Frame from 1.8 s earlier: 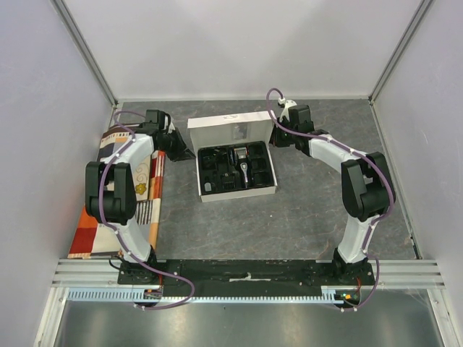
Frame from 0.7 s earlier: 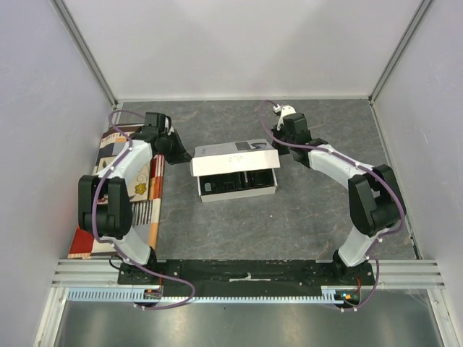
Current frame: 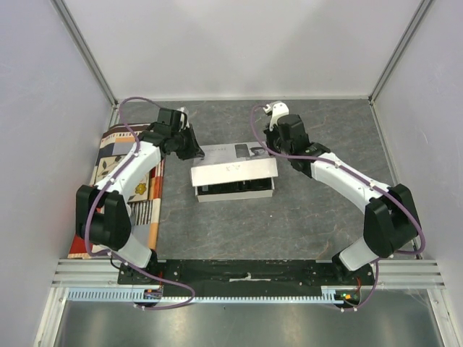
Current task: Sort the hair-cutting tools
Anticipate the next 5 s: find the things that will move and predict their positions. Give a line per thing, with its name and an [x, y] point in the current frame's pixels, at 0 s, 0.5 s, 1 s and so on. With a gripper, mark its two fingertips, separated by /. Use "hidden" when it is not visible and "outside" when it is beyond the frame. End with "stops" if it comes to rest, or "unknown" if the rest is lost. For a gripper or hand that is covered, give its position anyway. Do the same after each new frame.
robot's left gripper: [203, 154]/[203, 154] [203, 181]/[203, 181] [204, 182]/[204, 182] [196, 173]/[196, 173] [179, 189]/[185, 187] [180, 196]/[188, 193] [182, 193]/[190, 191] [185, 192]/[192, 190] [186, 199]/[193, 197] [187, 201]/[193, 199] [185, 196]/[191, 194]
robot's right gripper: [266, 142]/[266, 142] [268, 173]/[268, 173] [268, 174]/[268, 174] [271, 173]/[277, 171] [283, 178]/[299, 177] [288, 182]/[303, 182] [280, 181]/[294, 180] [275, 180]/[287, 179] [273, 183]/[285, 182] [274, 187]/[286, 185] [274, 188]/[285, 186]

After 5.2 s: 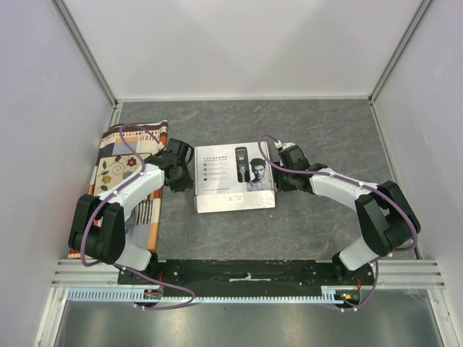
robot's left gripper: [185, 189]/[191, 187] [188, 198]/[194, 196] [190, 201]/[196, 199] [191, 202]/[196, 200] [191, 203]/[196, 201] [190, 204]/[195, 202] [187, 198]/[193, 196] [200, 148]/[200, 148] [223, 122]/[223, 122] [232, 145]/[232, 145] [234, 150]/[234, 150]
robot's right gripper: [274, 188]/[285, 186] [274, 188]/[285, 186] [274, 193]/[285, 191] [274, 197]/[285, 195] [273, 201]/[283, 199] [276, 200]/[288, 197] [277, 193]/[289, 191] [258, 208]/[258, 208] [244, 216]/[244, 216] [236, 213]/[236, 213] [238, 208]/[238, 208]

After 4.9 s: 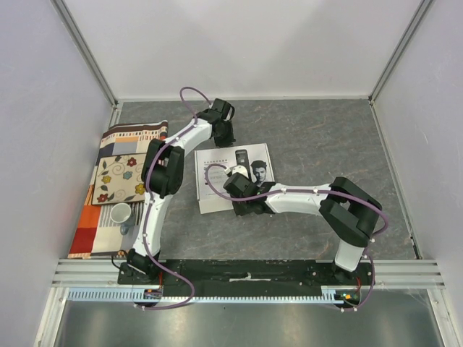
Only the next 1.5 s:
robot's right gripper: [238, 209]/[238, 209] [237, 206]/[237, 206] [238, 203]/[238, 203] [243, 190]/[253, 186]

